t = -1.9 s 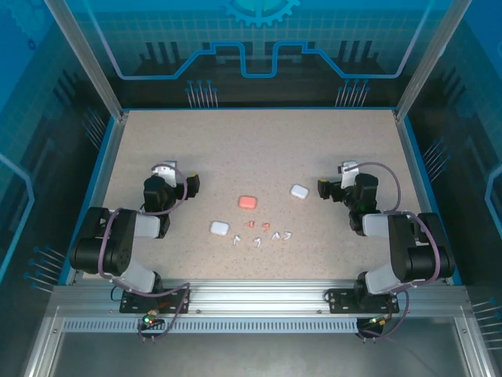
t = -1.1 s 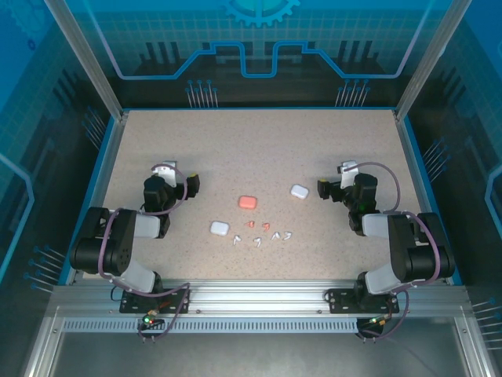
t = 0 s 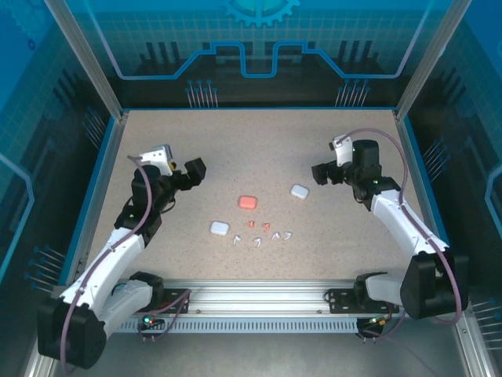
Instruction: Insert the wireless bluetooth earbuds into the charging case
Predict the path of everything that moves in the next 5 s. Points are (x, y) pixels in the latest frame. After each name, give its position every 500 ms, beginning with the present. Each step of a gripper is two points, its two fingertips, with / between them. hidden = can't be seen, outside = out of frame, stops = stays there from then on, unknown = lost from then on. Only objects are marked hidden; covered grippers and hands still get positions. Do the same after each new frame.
white charging case: (300, 192) hidden hidden hidden hidden hidden (292, 184) hidden hidden hidden hidden
robot's left gripper: (175, 164)/(200, 160) (191, 195)/(212, 188) (190, 198)/(211, 190) (189, 200)/(211, 192) (189, 199)/(211, 192) (199, 197)/(218, 191) (230, 198)/(244, 196) (256, 199)/(269, 199) (265, 195)/(276, 196) (271, 197)/(278, 197) (272, 197)/(276, 197)
robot's right gripper: (317, 167)/(343, 158) (299, 191)/(316, 173) (298, 200)/(308, 182) (297, 200)/(304, 186) (297, 201)/(302, 191) (296, 195)/(301, 185) (285, 195)/(290, 184) (275, 200)/(278, 188) stops

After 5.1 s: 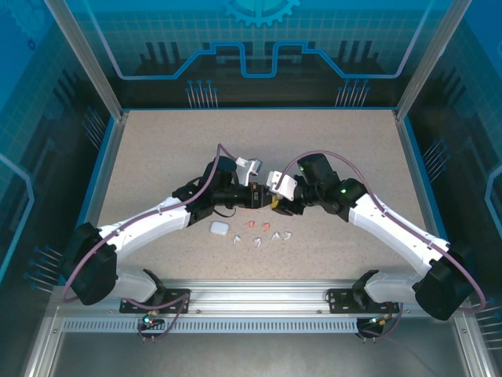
white charging case: hidden (270, 192) (266, 197) (267, 198) (268, 197) (268, 195) (266, 196) (259, 200) (253, 200) (247, 200) (245, 201)
robot's left gripper: (272, 197)/(276, 197) (266, 192)/(269, 193) (262, 196)/(264, 201) (264, 197)/(265, 204) (263, 196)/(265, 202) (264, 196)/(265, 202) (264, 197)/(265, 204) (253, 203)/(255, 209) (243, 204)/(246, 210) stops
robot's right gripper: (273, 203)/(276, 190) (282, 213)/(292, 182) (284, 217)/(290, 187) (275, 206)/(281, 178) (274, 199)/(279, 173) (274, 193)/(281, 167) (274, 192)/(281, 166) (287, 187)/(307, 161) (295, 206)/(319, 203) (288, 233)/(304, 232) (274, 232)/(286, 230)

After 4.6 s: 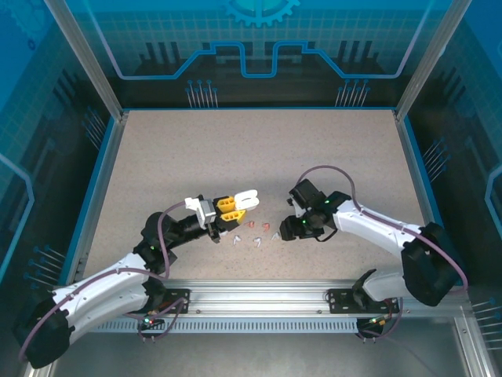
white earbud: (275, 236) hidden hidden hidden hidden hidden hidden hidden hidden (283, 199) (264, 197)
robot's right gripper: (285, 235)/(300, 233) (274, 233)/(284, 231) (273, 235)/(282, 233) (272, 235)/(281, 233) (273, 236)/(281, 234) (274, 235)/(282, 232) (274, 237)/(281, 234) (272, 237)/(278, 234) (276, 226)/(280, 224) (287, 197)/(291, 193) (268, 199)/(271, 193)

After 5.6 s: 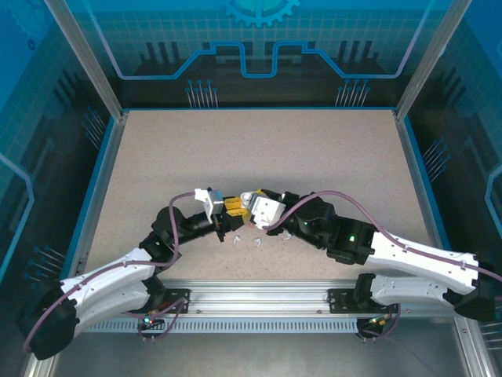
robot's right gripper: (253, 200)/(255, 195) (248, 202)/(251, 196) (248, 205)/(251, 199) (250, 209)/(253, 202) (250, 212)/(253, 203) (249, 216)/(255, 197) (268, 200)/(280, 182) (268, 195)/(285, 177) (296, 207)/(316, 201) (288, 236)/(301, 236) (285, 236)/(296, 237)

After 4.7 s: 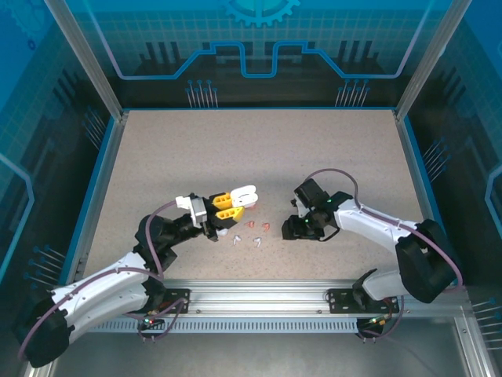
white charging case: (244, 196) (243, 196) (243, 196) (243, 196) (243, 197) (242, 198) (241, 198) (243, 200) (247, 202) (250, 204) (250, 205)
white earbud: hidden hidden hidden hidden (287, 236) (287, 236) (284, 233) (276, 226) (265, 215) (256, 207) hidden
robot's left gripper: (240, 200)/(243, 206) (240, 200)/(242, 206) (239, 200)/(242, 206) (240, 200)/(242, 206) (239, 200)/(241, 206) (239, 200)/(241, 206) (236, 201)/(239, 207) (238, 204)/(241, 210) (247, 207)/(249, 212) stops
robot's right gripper: (286, 236)/(298, 237) (285, 236)/(295, 236) (286, 237)/(295, 237) (285, 235)/(294, 235) (285, 232)/(294, 232) (284, 234)/(292, 234) (283, 234)/(287, 234) (289, 215)/(293, 213) (285, 203)/(288, 198) (266, 202)/(268, 196) (262, 201)/(264, 196)

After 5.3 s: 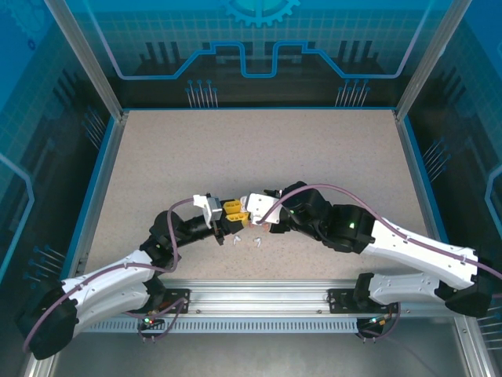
white charging case: (250, 205) (250, 205) (251, 205) (252, 202) (252, 199) (253, 201) (255, 205) (256, 207) (270, 204) (284, 201) (299, 198)
robot's left gripper: (248, 207)/(250, 213) (248, 208)/(250, 213) (248, 207)/(250, 212) (248, 206)/(250, 211) (249, 203)/(251, 208) (250, 203)/(252, 209) (251, 205)/(253, 210) (252, 206)/(254, 212) (253, 209)/(254, 214) (234, 192)/(245, 220) (218, 191)/(235, 223)
robot's right gripper: (260, 203)/(262, 197) (258, 207)/(260, 199) (256, 210)/(262, 188) (270, 206)/(284, 180) (253, 207)/(260, 192) (258, 208)/(262, 194) (267, 213)/(275, 190) (262, 223)/(263, 202) (262, 215)/(262, 207) (279, 208)/(281, 202) (302, 201)/(306, 199)

